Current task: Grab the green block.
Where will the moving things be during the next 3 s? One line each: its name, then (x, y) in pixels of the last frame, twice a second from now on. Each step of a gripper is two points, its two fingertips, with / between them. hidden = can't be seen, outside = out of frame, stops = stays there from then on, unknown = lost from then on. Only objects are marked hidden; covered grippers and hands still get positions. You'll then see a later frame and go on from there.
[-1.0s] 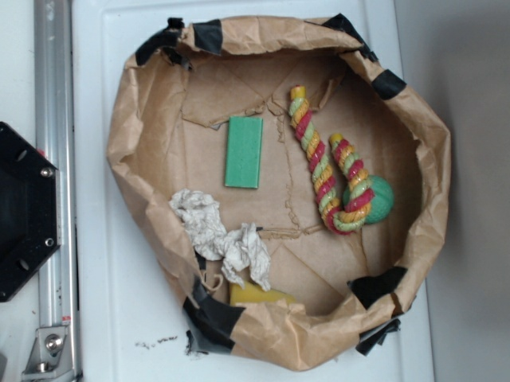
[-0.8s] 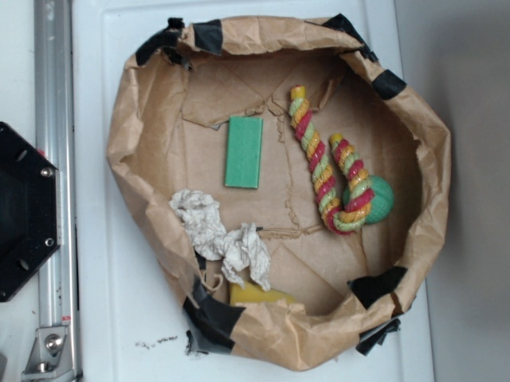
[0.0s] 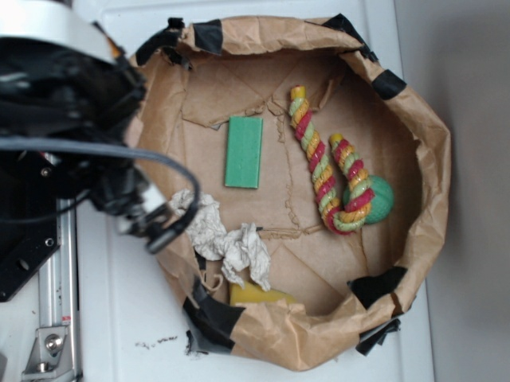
green block: (244, 152) (244, 152) (244, 152) (243, 152) (237, 149) (231, 147) (226, 144)
multicolored twisted rope: (331, 173) (331, 173) (331, 173) (329, 172) (323, 168) (317, 163) (311, 159)
robot gripper: (127, 225)/(154, 196) (242, 178)/(253, 140) (289, 185)/(295, 143) (289, 194)/(296, 152) (271, 199)/(278, 157) (252, 204)/(260, 161) (233, 208)/(241, 166)

